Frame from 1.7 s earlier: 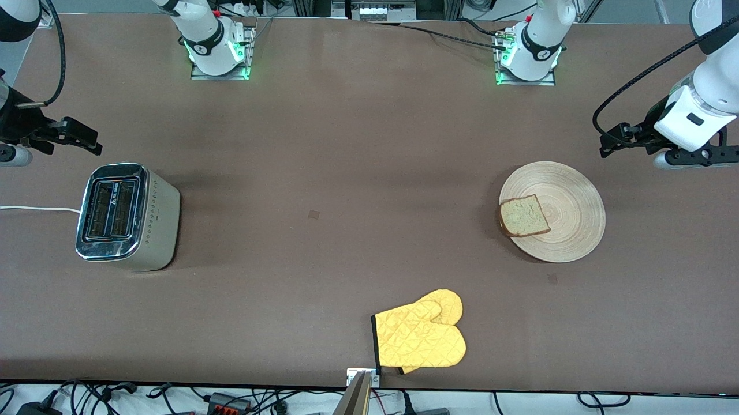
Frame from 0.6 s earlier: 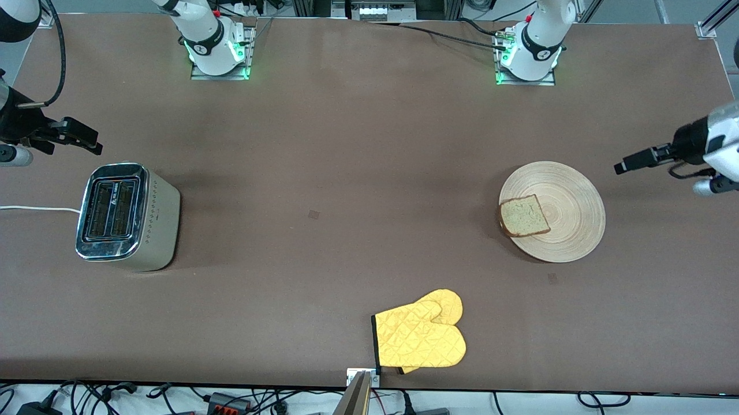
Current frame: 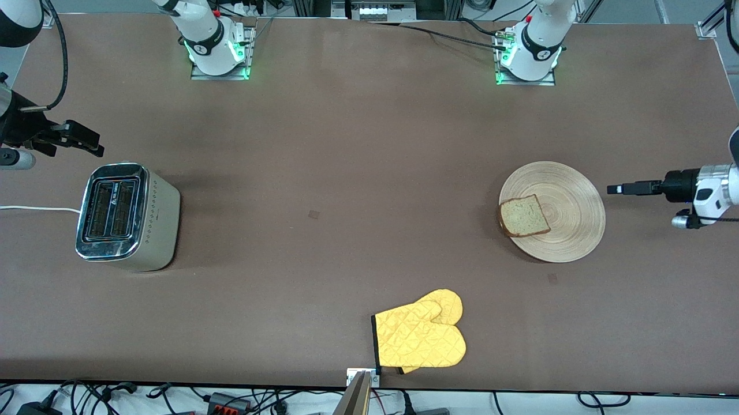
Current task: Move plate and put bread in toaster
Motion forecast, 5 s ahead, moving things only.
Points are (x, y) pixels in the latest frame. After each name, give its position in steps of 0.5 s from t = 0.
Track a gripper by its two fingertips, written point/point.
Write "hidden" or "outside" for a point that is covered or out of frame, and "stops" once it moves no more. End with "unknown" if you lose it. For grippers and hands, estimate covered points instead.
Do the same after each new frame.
round wooden plate: (552, 211) (550, 211) (548, 211) (544, 212) (522, 215) (469, 216) (398, 208) (352, 205) (342, 207) stops
slice of bread: (524, 216) (522, 216) (520, 216) (514, 218) (492, 222) (439, 222) (367, 212) (319, 209) (311, 209) stops
robot's left gripper: (608, 190)/(623, 189) (598, 202)/(609, 203) (591, 203)/(599, 205) (590, 203)/(592, 204) (576, 206)/(577, 206) (522, 210)/(522, 210) (441, 205)/(441, 205) (400, 202)/(401, 202) (389, 202)/(390, 203) (413, 213)/(418, 216) (522, 214)/(525, 218)
robot's right gripper: (57, 153)/(100, 153) (57, 153)/(100, 153) (58, 153)/(101, 154) (58, 154)/(101, 154) (59, 155)/(102, 155) (59, 155)/(102, 156) (69, 165)/(110, 165) (113, 177)/(149, 175) (153, 185)/(188, 181) (167, 188)/(201, 183) (219, 205)/(252, 200)

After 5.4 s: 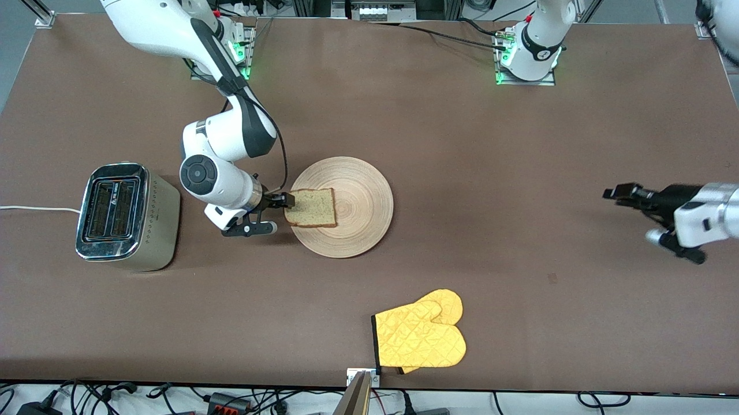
slice of bread: (311, 207) (311, 207) (312, 207) (310, 211) (290, 214) (226, 209) (145, 201) (102, 196) (106, 202) (110, 205) (114, 205)
robot's left gripper: (602, 195)/(613, 201) (604, 175)/(638, 192) (611, 190)/(653, 205) (602, 183)/(647, 183) (599, 174)/(643, 172) (579, 164)/(623, 160) (578, 155)/(621, 152) (575, 160)/(617, 157) (588, 162)/(630, 158) (581, 155)/(624, 151) (581, 154)/(624, 155)
robot's right gripper: (257, 209)/(286, 206) (271, 213)/(295, 212) (280, 211)/(298, 211) (288, 214)/(292, 214) (282, 216)/(285, 216) (197, 204)/(200, 204) (114, 202)/(118, 203) (66, 193)/(72, 194) (75, 203)/(80, 203) (81, 207)/(86, 207) (91, 207)/(95, 207)

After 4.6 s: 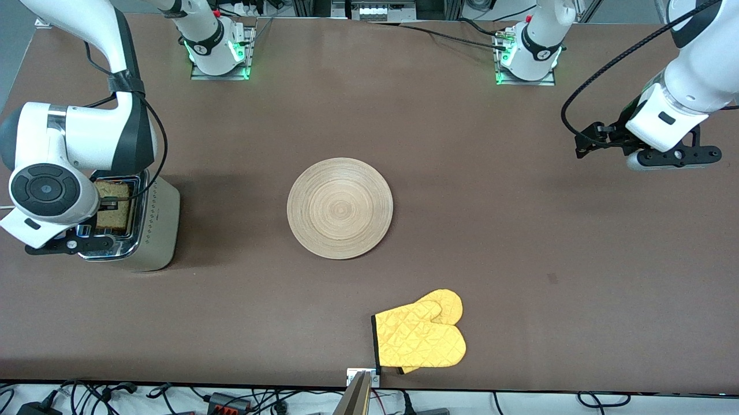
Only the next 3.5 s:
robot's left gripper: (580, 154)/(622, 152) (586, 155)/(629, 155) (594, 157)/(637, 157) (616, 154)/(659, 152) (628, 148)/(674, 147) (632, 135)/(679, 135) stops
robot's right gripper: (81, 207)/(86, 207) (93, 208)/(98, 208) (80, 206)/(115, 206) (72, 194)/(119, 195) (73, 194)/(114, 196) (48, 198)/(91, 201) (45, 191)/(89, 194) (58, 155)/(100, 157)

